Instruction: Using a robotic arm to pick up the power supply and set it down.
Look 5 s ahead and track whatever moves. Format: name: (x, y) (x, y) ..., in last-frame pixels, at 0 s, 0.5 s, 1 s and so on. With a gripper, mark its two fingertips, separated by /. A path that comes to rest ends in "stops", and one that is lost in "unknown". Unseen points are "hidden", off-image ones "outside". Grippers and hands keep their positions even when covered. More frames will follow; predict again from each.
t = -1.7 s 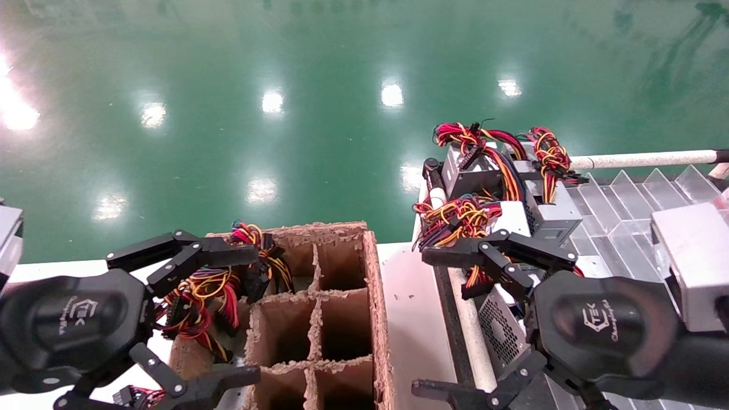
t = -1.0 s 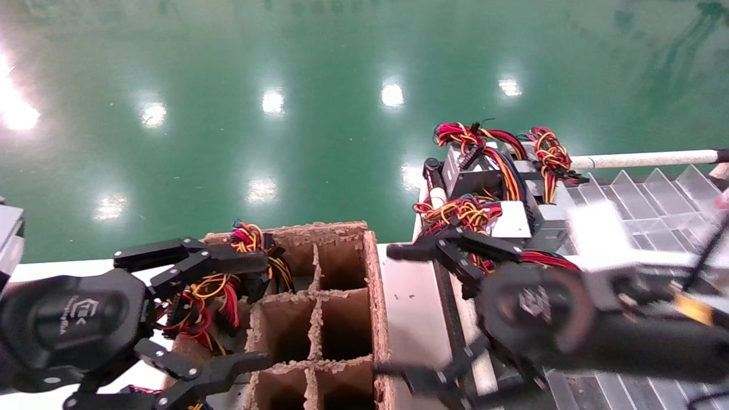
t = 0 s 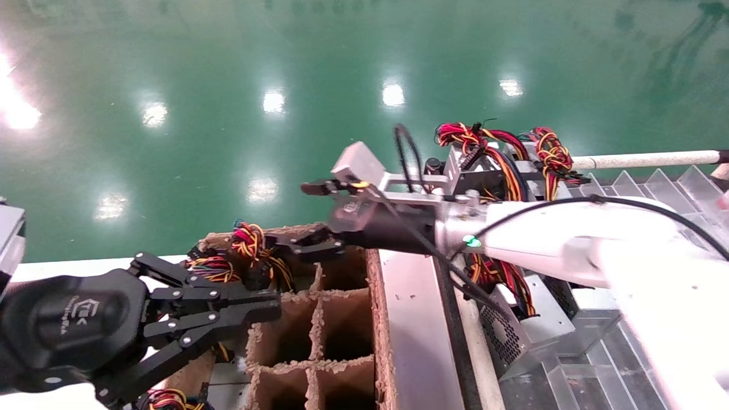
gray power supply with colored cables: (280, 272) (280, 272) (280, 272) (281, 271) (284, 251) (289, 205) (302, 158) (427, 237) (500, 302) (590, 356) (661, 386)
robot's right gripper: (270, 249)/(295, 205) (236, 275)/(261, 228) (236, 277)/(258, 238) (247, 267)/(259, 247) (253, 248)/(258, 241) (255, 138)/(259, 134) outside (493, 43)/(494, 31) (625, 184)/(624, 172) outside outside

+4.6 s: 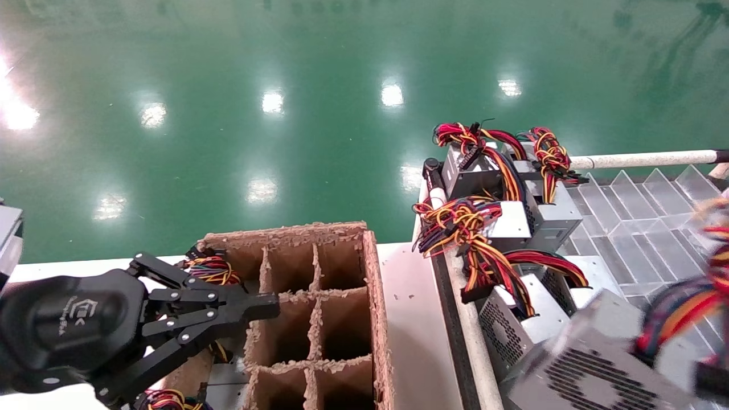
gray power supply with colored cables: (611, 367) (673, 390) (672, 397) (653, 395) (630, 381) (619, 381) (601, 385) (595, 385) stops
robot's left gripper: (280, 307)/(280, 302) (280, 307)/(280, 302) (280, 307)/(280, 302) (280, 307)/(280, 302) (280, 307)/(280, 302) (280, 307)/(280, 302) (280, 307)/(280, 302) (280, 307)/(280, 302) (280, 308)/(280, 301) (279, 319)/(278, 291) (272, 347)/(270, 270)
robot's right gripper: outside outside outside outside (713, 322)/(715, 315) (674, 315)/(676, 307) (645, 307)/(651, 289) (635, 290)/(648, 245) (577, 329)/(583, 248) (520, 374)/(518, 269) (474, 399)/(471, 284)

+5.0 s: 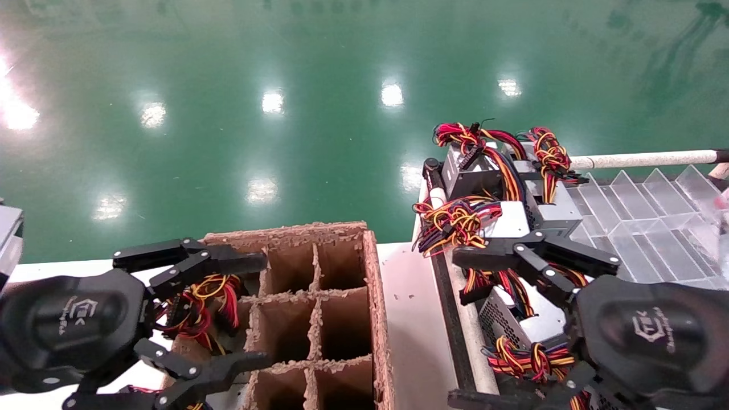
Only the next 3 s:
robot's left gripper: (272, 347)/(270, 270) (260, 369)/(259, 257) (257, 374)/(256, 254) stops
robot's right gripper: (474, 399)/(471, 284) (440, 391)/(441, 282) stops

